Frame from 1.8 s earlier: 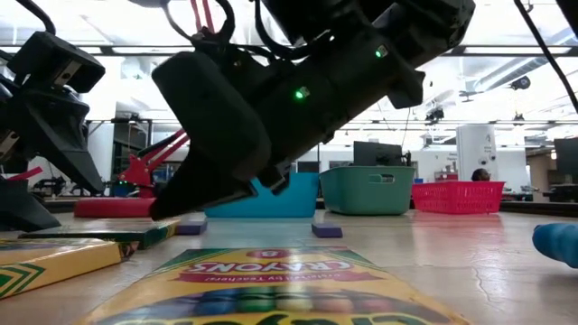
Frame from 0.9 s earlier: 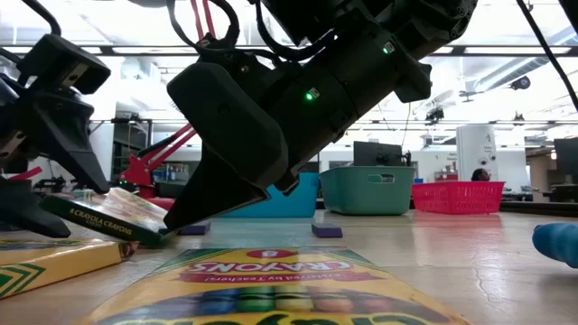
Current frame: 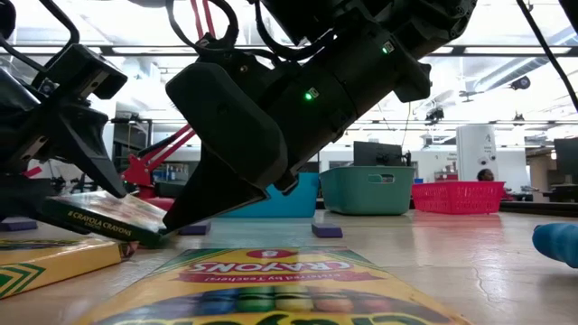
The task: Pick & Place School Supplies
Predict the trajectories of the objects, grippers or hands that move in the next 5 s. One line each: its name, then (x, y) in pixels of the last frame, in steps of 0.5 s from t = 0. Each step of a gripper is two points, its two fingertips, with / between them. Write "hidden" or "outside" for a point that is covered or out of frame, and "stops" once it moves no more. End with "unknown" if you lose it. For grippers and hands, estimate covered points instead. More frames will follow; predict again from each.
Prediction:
yellow and green crayon box: (110, 218) (110, 218) (115, 216) (118, 215) (129, 206) (156, 142) (203, 103) (241, 110) (245, 150) hidden hidden
robot's left gripper: (96, 229)/(127, 197) (114, 210)/(124, 199) (118, 206)/(124, 199) (120, 204)/(126, 197) (129, 192)/(135, 185) (148, 136)/(152, 128) (200, 48)/(202, 43) (231, 99)/(234, 97) (239, 139)/(242, 138) (244, 133)/(250, 133) (258, 114)/(266, 112)
robot's right gripper: (172, 231)/(172, 231) (172, 231)/(172, 231) (171, 226)/(171, 226) (167, 148)/(167, 148) (235, 82)/(235, 82) (290, 41)/(290, 41) (293, 37)/(293, 37) (306, 24)/(306, 24) (311, 27)/(311, 27) (317, 41)/(317, 41) (317, 41)/(317, 41)

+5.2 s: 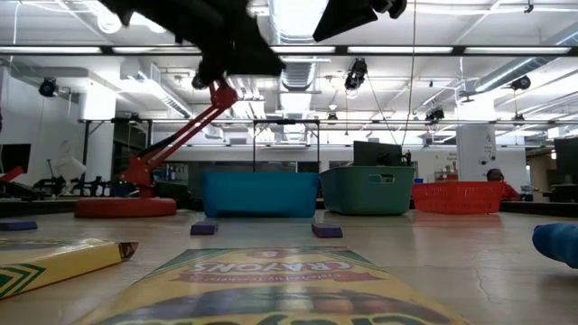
yellow and green crayon box: (47, 262) (47, 262) (47, 262) (47, 262) (47, 262) (47, 262) (47, 262) (47, 262) (48, 262) (50, 264) (67, 269)
robot's left gripper: (279, 69)/(284, 62) (204, 20)/(207, 2) (91, 91)/(90, 73) (35, 145)/(7, 139) outside outside outside outside outside outside outside
robot's right gripper: (317, 40)/(317, 40) (313, 26)/(313, 26) outside outside outside outside outside (37, 168)/(37, 168) (63, 206)/(63, 206) (60, 169)/(60, 169) (95, 175)/(95, 175)

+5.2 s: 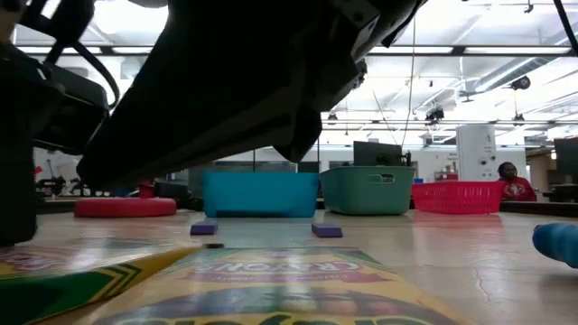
yellow and green crayon box: (78, 273) (83, 274) (85, 274) (85, 272) (86, 267) (87, 263) (90, 259) (92, 256) (96, 252) (99, 247) (103, 247)
yellow and green crayon box: (274, 293) (287, 293) (286, 293) (285, 293) (285, 293) (290, 293) (299, 293) (307, 293) (317, 293) (327, 293) (335, 293)
robot's left gripper: (6, 265)/(29, 236) outside/(21, 219) outside/(23, 214) (0, 241)/(26, 207) outside outside/(14, 194) outside/(16, 220) (36, 240)/(55, 204) (75, 233)/(93, 201) (98, 211)/(103, 201) (98, 213)/(104, 201)
robot's right gripper: (91, 174)/(91, 174) (188, 248)/(188, 248) (157, 234)/(157, 234) (179, 288)/(179, 288) (192, 301)/(192, 301) (200, 307)/(200, 307) (228, 320)/(228, 320) (229, 320)/(229, 320) (229, 320)/(229, 320) (236, 323)/(236, 323) (227, 203)/(227, 203)

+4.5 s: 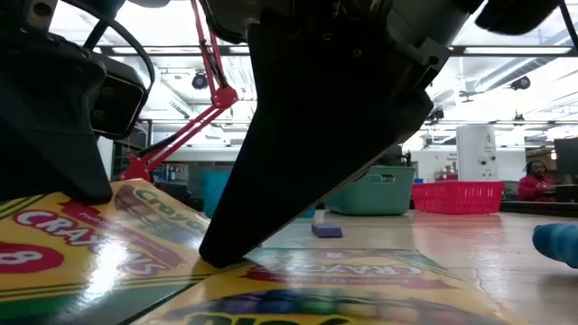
yellow and green crayon box: (99, 247) (103, 247) (106, 247) (119, 212) (144, 122) (230, 18) (246, 49) (253, 102) (254, 159) (256, 187) hidden
yellow and green crayon box: (327, 293) (335, 293) (343, 293) (348, 292) stops
robot's left gripper: (98, 211)/(103, 201) (98, 213)/(104, 201) (97, 213)/(104, 201) (107, 187)/(112, 174) (147, 88)/(151, 75) (213, 6)/outside (231, 36)/(234, 33) (241, 91)/(244, 90) (246, 142)/(249, 142) (247, 140)/(253, 140) (294, 95)/(299, 89)
robot's right gripper: (236, 323)/(236, 323) (227, 203)/(227, 203) (227, 103)/(227, 103) (259, 66)/(259, 66) outside outside (395, 8)/(395, 8) (414, 36)/(414, 36) (410, 51)/(410, 51) (407, 58)/(407, 58) (406, 66)/(406, 66)

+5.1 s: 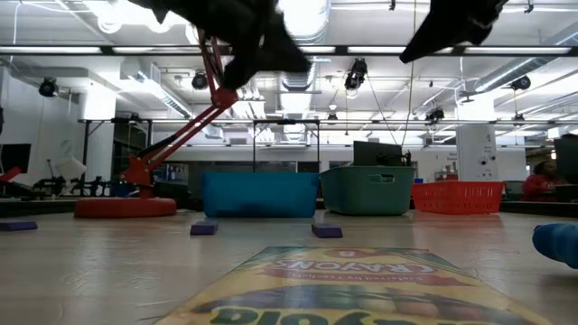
yellow and green crayon box: (349, 292) (349, 292) (349, 292) (330, 292) (285, 292) (239, 292) (219, 287) (205, 280) (191, 274) stops
robot's left gripper: (307, 65)/(312, 58) outside outside (215, 59)/(230, 33) (176, 83)/(181, 69) (76, 173)/(79, 165) (76, 134)/(79, 123) (77, 135)/(81, 124) (93, 140)/(97, 130) (28, 133)/(31, 121) (63, 96)/(66, 81)
robot's right gripper: (400, 60)/(400, 60) (362, 8)/(362, 8) outside outside (316, 231)/(316, 231) (206, 318)/(206, 318) (149, 267)/(149, 267) (35, 116)/(35, 116) (110, 107)/(111, 107) (125, 105)/(125, 105) (121, 100)/(121, 100)

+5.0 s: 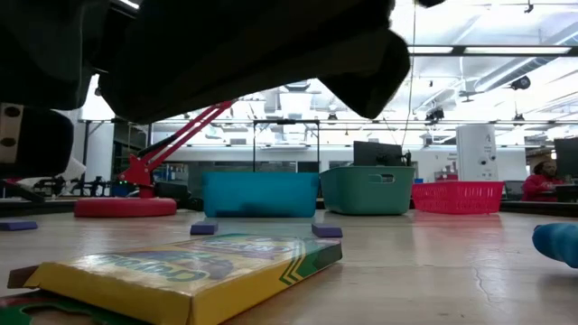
robot's left gripper: (63, 96)/(66, 81) (81, 107)/(84, 94) (75, 132)/(78, 113) (95, 151)/(110, 97) (99, 146)/(116, 82) (116, 160)/(129, 100) (155, 163)/(168, 111) (156, 163)/(170, 112) (159, 164)/(173, 114) (164, 165)/(178, 116) (165, 165)/(180, 117)
robot's right gripper: (121, 100)/(121, 100) (115, 93)/(115, 93) (58, 37)/(58, 37) (60, 43)/(60, 43) (60, 45)/(60, 45) (60, 45)/(60, 45) (56, 44)/(56, 44) (210, 141)/(210, 141) (277, 198)/(277, 198) (287, 244)/(287, 244) (271, 260)/(271, 260)

